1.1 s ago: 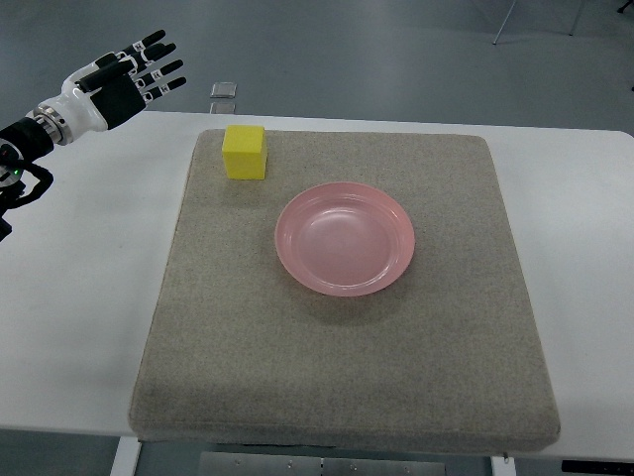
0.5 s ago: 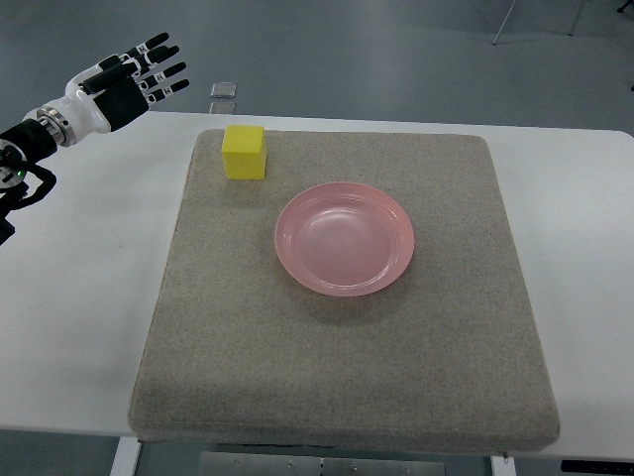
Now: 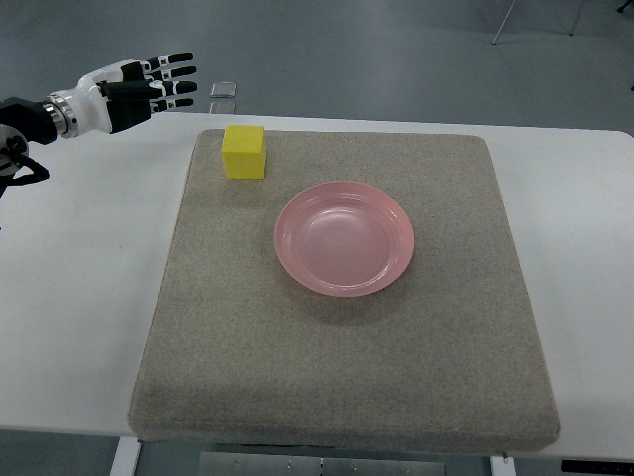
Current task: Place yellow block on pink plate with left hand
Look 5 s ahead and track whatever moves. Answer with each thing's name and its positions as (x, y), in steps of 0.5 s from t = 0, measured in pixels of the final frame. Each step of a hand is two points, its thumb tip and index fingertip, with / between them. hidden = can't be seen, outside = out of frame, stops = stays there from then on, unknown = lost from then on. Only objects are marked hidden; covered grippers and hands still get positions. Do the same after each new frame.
yellow block: (245, 153) (245, 153) (245, 153) (245, 153) (245, 153) (247, 120) (298, 171) (343, 223) (347, 231) (355, 236) (355, 236)
five-fingered robot hand: (196, 86)/(191, 56) (212, 130)/(225, 78) (228, 164)/(255, 99) (236, 171)/(265, 109) (231, 177)/(256, 128) (238, 142)/(256, 92) (284, 189)/(313, 145) (324, 239)/(364, 200) (320, 242)/(366, 197) (304, 212)/(358, 146) (282, 140)/(300, 60)

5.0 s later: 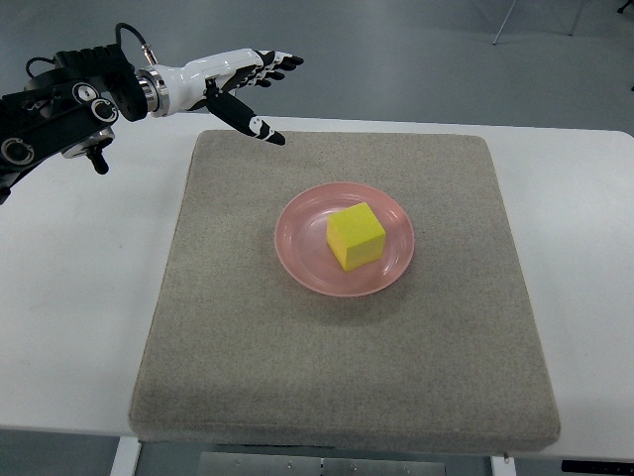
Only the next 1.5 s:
five-fingered robot hand: (283, 142)/(302, 60) (258, 112)/(267, 54) (232, 81)/(232, 47) (211, 57)/(203, 42)

